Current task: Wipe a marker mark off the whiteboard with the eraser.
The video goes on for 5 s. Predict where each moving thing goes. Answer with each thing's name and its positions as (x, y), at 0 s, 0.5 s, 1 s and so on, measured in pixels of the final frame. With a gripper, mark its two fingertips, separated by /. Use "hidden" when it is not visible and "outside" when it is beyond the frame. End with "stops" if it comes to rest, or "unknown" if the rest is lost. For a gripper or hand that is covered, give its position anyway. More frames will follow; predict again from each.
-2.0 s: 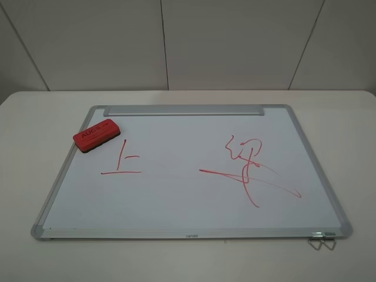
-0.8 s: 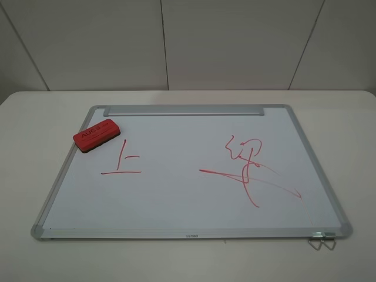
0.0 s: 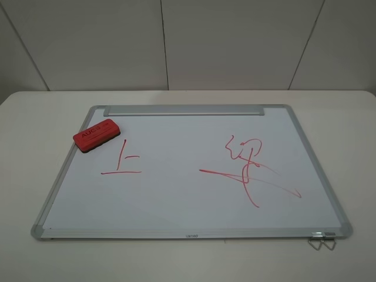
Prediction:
black robot gripper: outside (10, 163)/(4, 158) (66, 138)/(58, 131) (95, 131)/(86, 123) (103, 138)/(92, 126) (106, 141)/(92, 126) stops

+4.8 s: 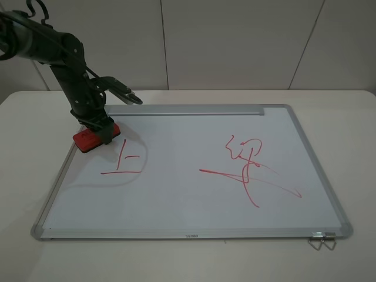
red whiteboard eraser: (97, 136) (97, 136) (112, 130) (110, 137) (113, 139) (144, 148) (148, 155) (130, 165) (92, 175) (103, 181) (112, 179)
black robot gripper: (108, 143)/(93, 127) (107, 142)/(94, 129) (123, 135)/(108, 123) (121, 141)/(106, 130) (124, 143)/(110, 132) (155, 153)/(140, 141) (160, 161)/(145, 148) (143, 170)/(126, 158) (106, 178)/(88, 167) (117, 184)/(98, 173) (128, 183)/(106, 172)

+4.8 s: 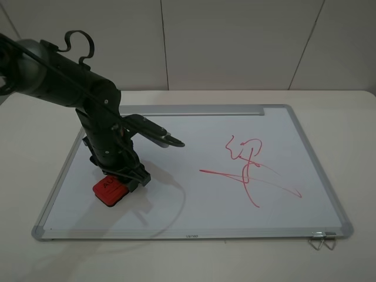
red whiteboard eraser: (117, 186) (106, 168) (95, 162) (86, 188) (92, 186) stops
black robot gripper: (132, 190)/(112, 178) (123, 172)/(96, 162) (113, 163)/(81, 156) (102, 184)/(73, 183) (109, 183)/(77, 180) (99, 148)/(58, 148) (94, 130)/(48, 131) outside outside outside outside

